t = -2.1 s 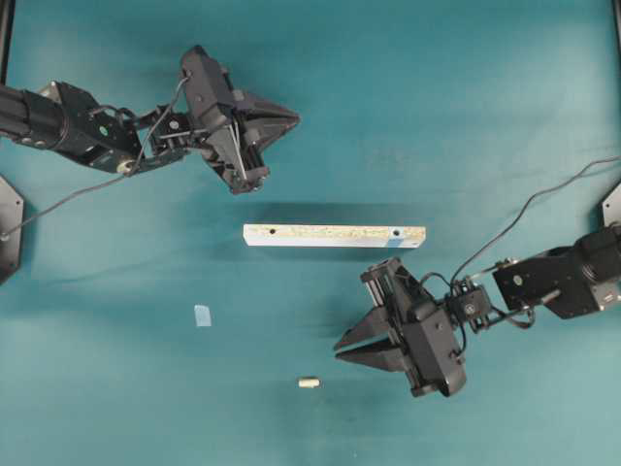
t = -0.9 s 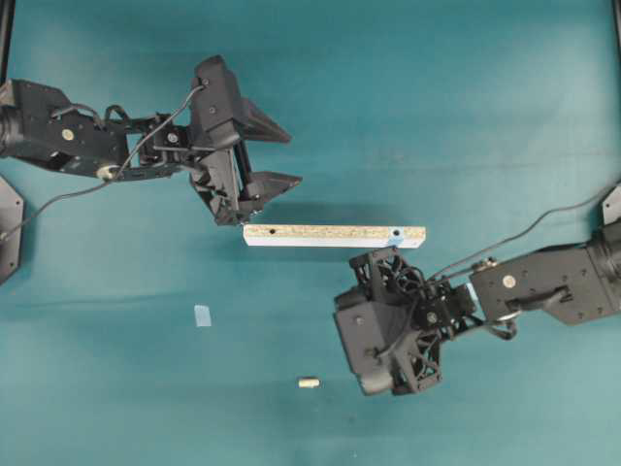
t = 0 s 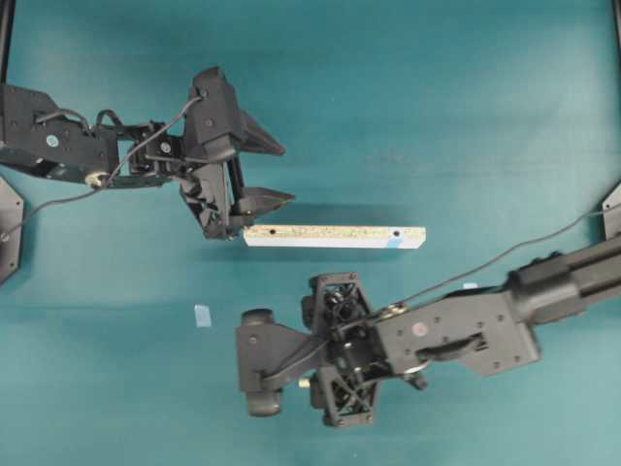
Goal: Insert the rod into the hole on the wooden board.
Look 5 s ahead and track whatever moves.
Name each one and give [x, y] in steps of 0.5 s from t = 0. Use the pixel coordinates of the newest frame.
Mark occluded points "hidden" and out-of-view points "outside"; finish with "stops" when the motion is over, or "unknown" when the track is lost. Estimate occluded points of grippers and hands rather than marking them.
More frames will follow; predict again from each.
robot's left gripper: [278, 176] [275, 205] [271, 222] [253, 225] stops
robot's right gripper: [307, 353] [287, 375] [283, 377] [274, 383] [286, 382] [288, 381] [287, 382] [288, 385] [288, 386] [289, 385] [292, 382]

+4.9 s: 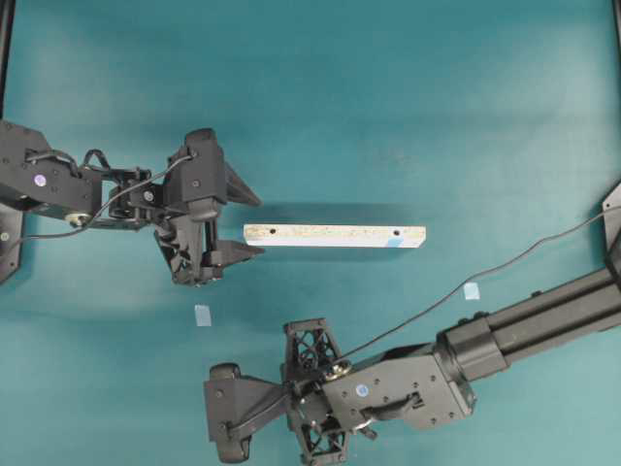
short wooden rod: hidden hidden hidden hidden hidden [236, 307] [242, 290] [250, 274] [291, 270] [354, 240] [382, 227]
robot's left gripper: [249, 225] [249, 225] [249, 225] [249, 225] [249, 226] [249, 225] [250, 225] [281, 231] stops
robot's right gripper: [291, 381] [293, 381] [292, 351] [250, 344] [210, 344] [220, 319] [243, 275] [247, 268] [284, 267] [364, 239] [394, 221]

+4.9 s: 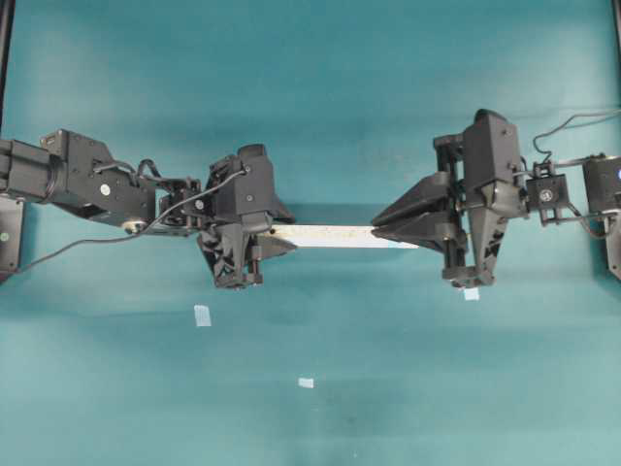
short wooden rod: [379, 228] [395, 223] [407, 213] [401, 218] [395, 223] [390, 227] [392, 227] [393, 226] [394, 227] stops
robot's right gripper: [390, 219] [407, 216] [421, 207] [410, 205] [407, 210] [401, 221] [402, 222] [405, 220] [409, 223] [410, 225] [415, 229]

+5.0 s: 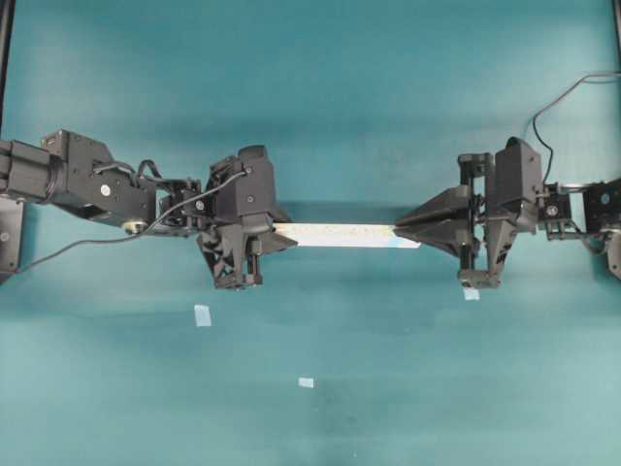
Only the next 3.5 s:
robot's right gripper: [416, 229] [416, 232] [418, 235] [419, 234] [425, 233] [411, 231] [404, 210] [410, 207]

